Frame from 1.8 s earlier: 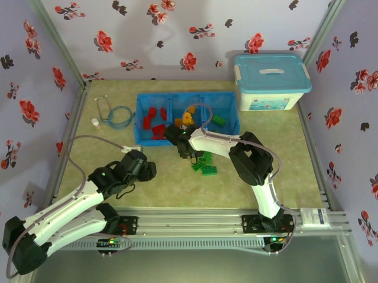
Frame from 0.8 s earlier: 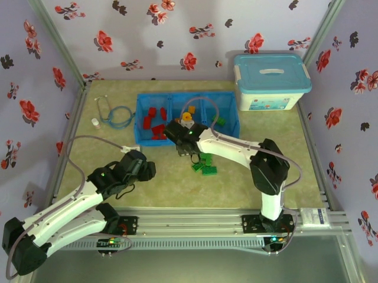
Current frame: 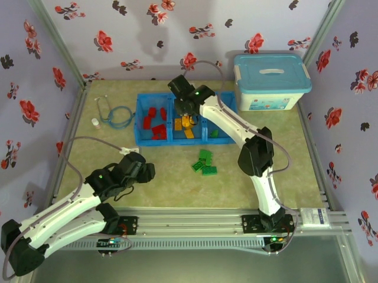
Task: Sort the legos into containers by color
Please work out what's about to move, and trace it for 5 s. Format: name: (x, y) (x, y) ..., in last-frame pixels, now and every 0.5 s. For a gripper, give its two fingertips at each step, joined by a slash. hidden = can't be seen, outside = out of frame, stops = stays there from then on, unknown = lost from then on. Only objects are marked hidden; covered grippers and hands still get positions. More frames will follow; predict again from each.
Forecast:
short green lego brick: (197, 166) (197, 166) (197, 166) (197, 166) hidden hidden hidden hidden hidden hidden (212, 125)
robot's left gripper: (137, 169)/(151, 168) (141, 171)/(155, 170) (165, 170)/(180, 172) (187, 166)/(200, 171) (189, 165)/(200, 170) (193, 165)/(203, 170) (194, 166)/(200, 169) (202, 142)/(208, 144) (215, 125)/(221, 127) (211, 116)/(224, 120) (206, 113)/(220, 118)
robot's right gripper: (182, 110)/(188, 110) (182, 125)/(195, 125) (200, 131)/(215, 133) (225, 149)/(241, 153) (230, 159)/(245, 164) (230, 160)/(245, 165) (231, 161)/(246, 166) (232, 164)/(246, 169) (232, 169)/(246, 175) stops

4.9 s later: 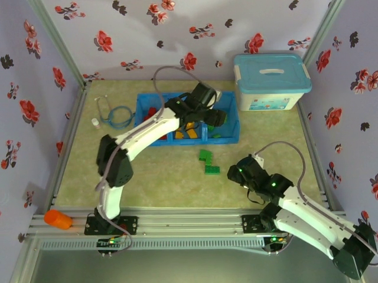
long green lego brick: (212, 170) (212, 170) (212, 170) hidden hidden hidden hidden hidden (222, 127) hidden hidden
robot's left gripper: (208, 113)/(221, 118) (187, 129)/(201, 135) (163, 147)/(178, 152) (157, 152)/(172, 156) (156, 153)/(170, 156) (153, 158)/(168, 161) (152, 172)/(167, 175) (152, 177)/(166, 180) (150, 179)/(164, 181) (150, 179)/(164, 182) (152, 177)/(167, 180)
robot's right gripper: (233, 171)/(246, 177) (220, 171)/(235, 174) (208, 166)/(225, 169) (205, 168)/(222, 169) (207, 170)/(220, 170) (212, 161)/(225, 162) (218, 125)/(231, 127) (217, 117)/(229, 119) (212, 108)/(229, 111) (213, 120)/(230, 122) (205, 152)/(221, 152)

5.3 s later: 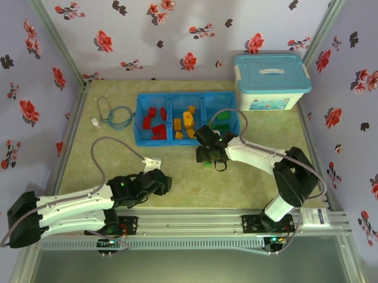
narrow green lego brick: (209, 159) hidden hidden hidden hidden (210, 111) stops
robot's left gripper: (154, 176)/(169, 178) (154, 175)/(168, 178) (154, 175)/(168, 178) (155, 175)/(170, 177) (155, 174)/(170, 177) (157, 173)/(172, 176) (170, 165)/(186, 168) (190, 157)/(205, 160) (197, 155)/(211, 158) (198, 156)/(204, 158) (210, 140)/(216, 142)
robot's right gripper: (202, 157)/(217, 157) (208, 164)/(216, 164) (213, 163)/(217, 163) (219, 141)/(223, 141) (214, 120)/(223, 121) (211, 117)/(226, 119) (225, 142)/(241, 145) (234, 166)/(249, 171) (235, 171)/(249, 177) (236, 173)/(249, 180) (236, 177)/(250, 183)

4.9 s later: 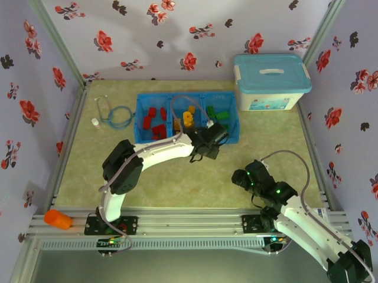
robot's left gripper: (206, 147)/(212, 149) (215, 117)/(222, 119) (213, 110)/(221, 112) (206, 108)/(220, 112) (174, 106)/(190, 110) (126, 130)/(148, 132) (103, 145)/(128, 144) (101, 151)/(123, 149) (96, 155)/(119, 150) (89, 156)/(112, 148) (89, 154)/(112, 146)
robot's right gripper: (236, 176)/(250, 182) (236, 178)/(249, 185) (236, 179)/(249, 185) (237, 179)/(249, 186) (235, 163)/(253, 168) (241, 142)/(264, 145) (246, 149)/(270, 149) (255, 152)/(279, 154) (263, 150)/(286, 156) (268, 145)/(290, 154) (267, 144)/(288, 153)

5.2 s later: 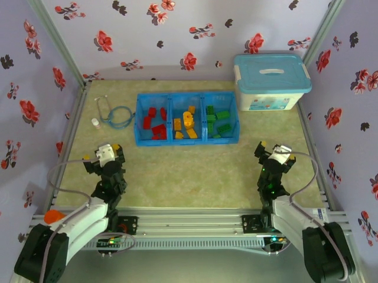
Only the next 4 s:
robot's left gripper: (88, 154)/(111, 145) (88, 153)/(110, 144) (88, 152)/(109, 143) (86, 149)/(107, 139) (85, 149)/(105, 138) (98, 139)/(119, 134) (103, 136)/(124, 134) (102, 135)/(124, 134) (98, 132)/(118, 128)
robot's right gripper: (267, 142)/(288, 152) (268, 139)/(288, 150) (274, 139)/(293, 151) (281, 139)/(298, 153) (278, 141)/(295, 154) (268, 137)/(287, 146) (253, 135)/(274, 139) (258, 127)/(278, 133) (262, 129)/(281, 135)

